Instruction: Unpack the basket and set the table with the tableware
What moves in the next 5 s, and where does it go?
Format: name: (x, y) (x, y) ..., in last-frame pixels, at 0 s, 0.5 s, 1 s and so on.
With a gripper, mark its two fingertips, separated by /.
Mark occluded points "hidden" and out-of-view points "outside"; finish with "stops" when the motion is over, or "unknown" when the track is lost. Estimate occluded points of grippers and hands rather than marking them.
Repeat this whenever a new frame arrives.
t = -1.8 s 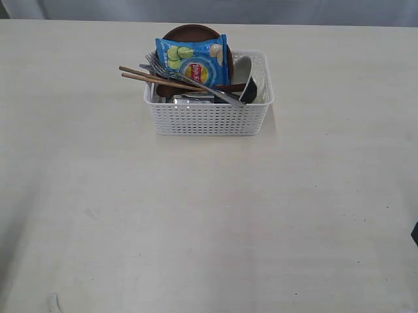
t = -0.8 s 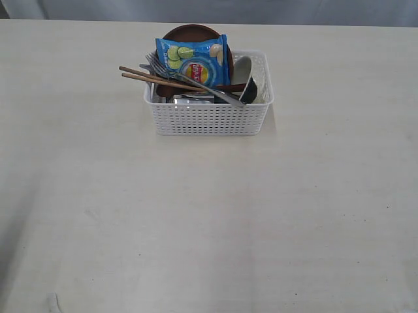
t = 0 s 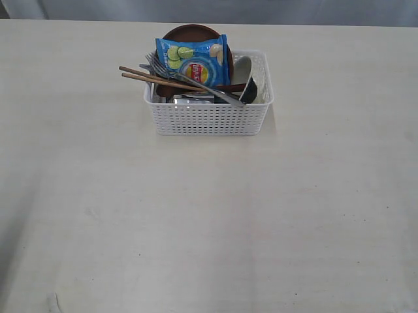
metal fork: (193, 81) (193, 81) (193, 81) (193, 81) (193, 75) (192, 65) (192, 55) (195, 24) (137, 179) (136, 183) (134, 191)
robot's right gripper: outside (222, 13)/(252, 12) (181, 78)/(203, 72) (184, 87)/(203, 77) (187, 97)/(205, 86) (193, 94)/(200, 89) (191, 73)/(193, 72) (181, 29)/(185, 29) (133, 183)/(137, 183) (133, 194)/(137, 195) (124, 187)/(146, 191)

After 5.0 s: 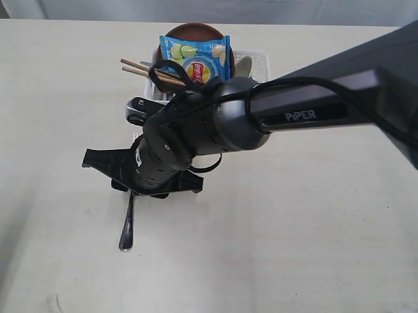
robot's right gripper: (124, 187)/(146, 191) (129, 150)/(154, 150) (163, 59)/(188, 51) (187, 90)/(206, 76) (196, 88)/(204, 80) (207, 83)/(207, 83) (185, 71)/(192, 65) (156, 89)/(177, 70) (169, 77)/(180, 67) (167, 77)/(186, 59) (161, 94)/(180, 72)

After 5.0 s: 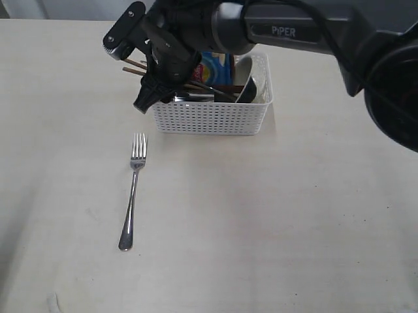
metal table knife: (190, 81) (190, 77) (187, 68) (187, 45) (194, 20) (213, 33) (209, 110) (203, 171) stops
wooden chopstick: (179, 80) (179, 75) (179, 64) (179, 40) (187, 16) (215, 27) (227, 103) (216, 185) (170, 181) (201, 211) (204, 238)
wooden chopstick: (180, 83) (180, 78) (180, 67) (180, 43) (188, 19) (211, 33) (214, 94) hidden (217, 150) stops
steel cup: (193, 99) (194, 100) (190, 101) (187, 101) (184, 100) (184, 100) (184, 100) hidden (184, 100) hidden hidden
robot's right gripper: (161, 94)/(180, 72) (173, 83)/(178, 76) (174, 69)/(177, 64) (168, 42)/(172, 38) outside outside (216, 130)/(218, 125) (212, 187)/(214, 182) (148, 179)/(151, 175) (188, 207)/(190, 195) (207, 182)/(212, 158)

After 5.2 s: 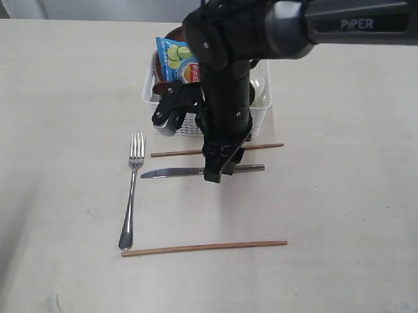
metal table knife: (203, 171) (203, 171) (203, 171) (204, 171) (205, 171) (207, 171) (205, 163) (112, 186) (99, 188) (105, 194) (105, 198)
robot's right gripper: (225, 175)/(231, 153) (213, 177)/(216, 158) (207, 164)/(211, 143) (225, 189)/(229, 167) (217, 180)/(221, 159) (223, 181)/(224, 175) (216, 172)/(218, 166) (108, 195)/(117, 195) (90, 193)/(98, 196) (98, 201)/(106, 204) (89, 198)/(115, 206)

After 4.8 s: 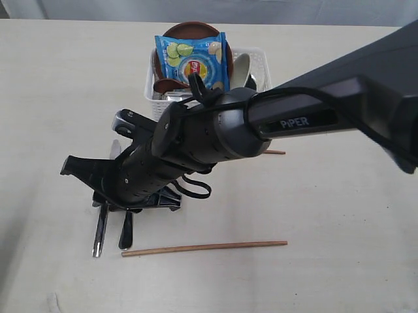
metal fork: (133, 190) (133, 190) (133, 190) (133, 190) (126, 192) (118, 194) stops
robot's right gripper: (95, 200)/(110, 205) (64, 172)/(91, 178) (137, 164)/(160, 160) (126, 184)/(155, 180) (115, 185)/(139, 183) (97, 190)/(122, 191) (109, 174)/(133, 173) (205, 124)/(220, 108) (160, 60)/(178, 50) (165, 90)/(178, 73) (162, 92)/(174, 76)

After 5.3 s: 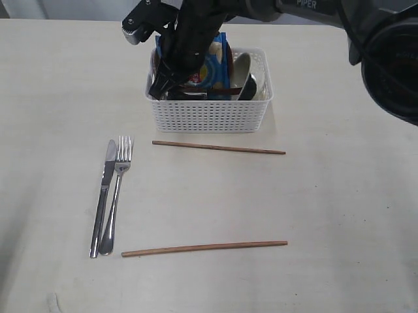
blue chips bag: (192, 63) (192, 63) (192, 63) (193, 63) (194, 63) (194, 63) (194, 63) (195, 63) (204, 65) (214, 67) (215, 67)
dark wooden spoon: (197, 89) (195, 91) (195, 91) (195, 91) (195, 91) (195, 91) (195, 90) (195, 89) (200, 82) (209, 90) (210, 92)
steel cup: (186, 98) (186, 98) (186, 98) (186, 98) (186, 98) (186, 98) (186, 98) (187, 98) (192, 96) (201, 99) (204, 100)
robot's right gripper: (169, 86)/(169, 85) (172, 63)/(172, 63) (163, 90)/(176, 74) (164, 95)/(172, 87) (175, 82)/(175, 82) (180, 78)/(184, 73) (168, 99)/(183, 81) (164, 101)/(180, 84) (163, 90)/(180, 74) (177, 91)/(177, 91) (189, 73)/(189, 73)

